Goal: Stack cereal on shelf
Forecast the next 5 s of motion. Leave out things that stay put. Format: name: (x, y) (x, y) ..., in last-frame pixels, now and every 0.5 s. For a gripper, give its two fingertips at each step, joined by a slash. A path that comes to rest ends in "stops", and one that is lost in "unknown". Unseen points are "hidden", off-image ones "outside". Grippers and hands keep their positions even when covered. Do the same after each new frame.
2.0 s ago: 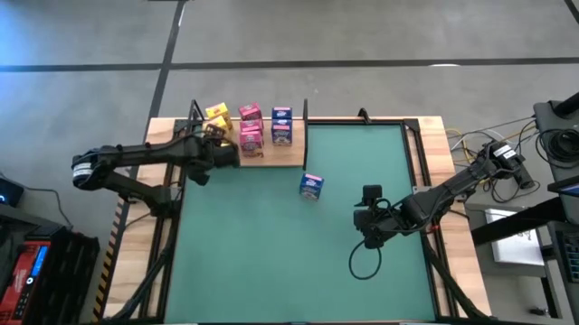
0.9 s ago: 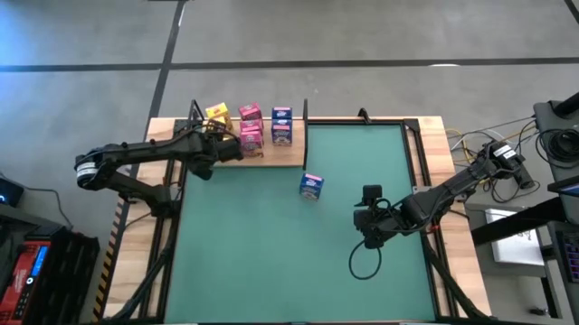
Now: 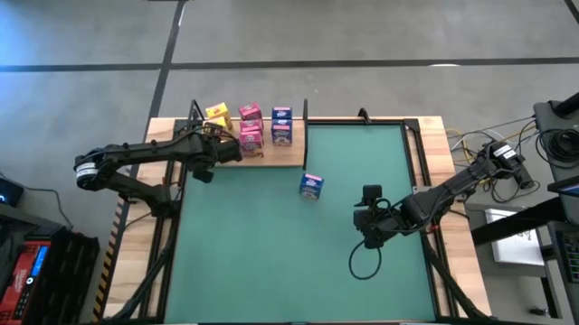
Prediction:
robot's left gripper: (210, 150)/(212, 143) (208, 152)/(210, 142) (205, 150)/(210, 135) (204, 146)/(209, 129) (235, 168)/(248, 163) (246, 192)/(259, 198) (251, 217)/(263, 229) (273, 241)/(280, 260) (252, 217)/(262, 232) (260, 226)/(270, 242) (266, 217)/(275, 235)

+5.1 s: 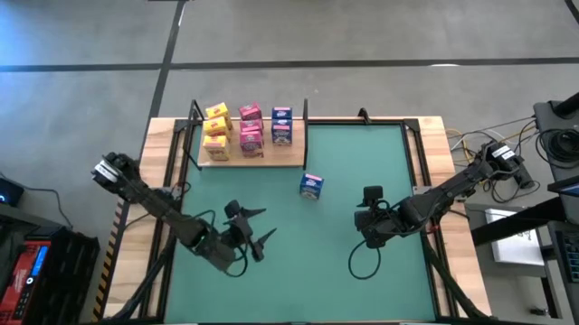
blue cereal box: (311, 187) (311, 187) (311, 187) (311, 187) (311, 187) (311, 187) (311, 188) (296, 178) (287, 163) (283, 151) (281, 147)
robot's left gripper: (267, 211)/(277, 229) (283, 191)/(289, 208) (293, 188)/(295, 206) (308, 181)/(307, 199) (314, 171)/(313, 189) (312, 176)/(310, 194) (311, 180)/(309, 191) (298, 177)/(297, 186) (284, 155)/(284, 164) (282, 145)/(282, 154) (277, 140)/(279, 152)

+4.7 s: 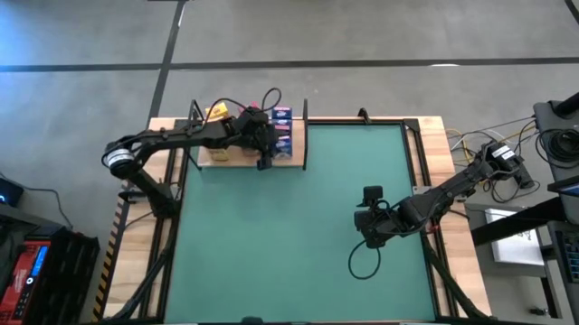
robot's left gripper: (280, 141)/(280, 150) (277, 140)/(278, 154) (276, 134)/(277, 149) (266, 133)/(268, 148) (252, 178)/(251, 194) (238, 208)/(235, 224) (235, 218)/(230, 234) (236, 221)/(231, 238) (237, 223)/(233, 239) (233, 230)/(226, 247) (228, 232)/(218, 249)

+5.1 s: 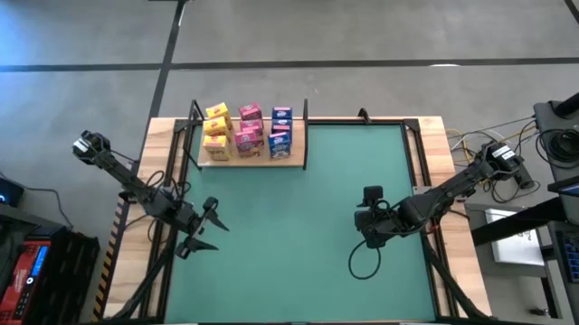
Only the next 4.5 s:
robot's left gripper: (228, 233)/(218, 249) (231, 235)/(221, 251) (233, 237)/(224, 254) (236, 240)/(227, 256) (236, 244)/(227, 260) (223, 260)/(209, 272) (223, 254)/(212, 266) (224, 256)/(212, 268) (229, 263)/(215, 277) (240, 281)/(220, 302)

